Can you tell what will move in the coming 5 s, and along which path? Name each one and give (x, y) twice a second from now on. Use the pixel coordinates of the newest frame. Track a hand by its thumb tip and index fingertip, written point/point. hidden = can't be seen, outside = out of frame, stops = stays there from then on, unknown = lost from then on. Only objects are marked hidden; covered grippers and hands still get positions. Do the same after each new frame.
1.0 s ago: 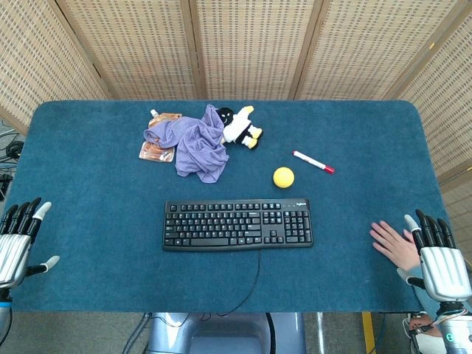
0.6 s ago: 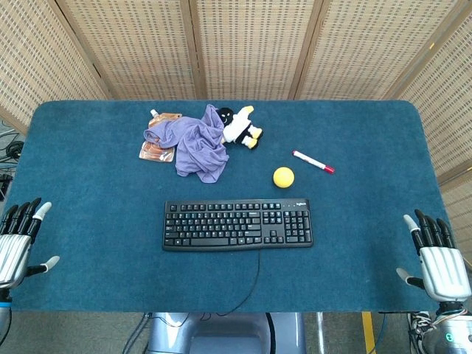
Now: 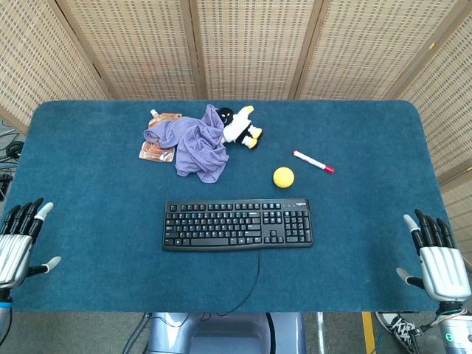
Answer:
right robot hand: (398, 269)/(406, 216) (395, 269)/(402, 216) (393, 250)/(397, 202) (376, 232)/(366, 199) (350, 226)/(337, 199) (330, 227)/(317, 205) (317, 227)/(307, 208) (307, 222)/(299, 203) (300, 220)/(292, 200) (295, 221)/(287, 203) (290, 221)/(283, 204)

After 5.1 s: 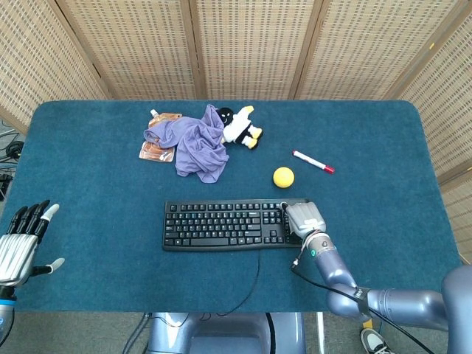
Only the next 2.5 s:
right robot hand: (290, 221)/(282, 204) (286, 219)/(279, 202) (286, 220)/(279, 204) (286, 217)/(279, 200) (301, 214)/(291, 186) (356, 236)/(354, 189)

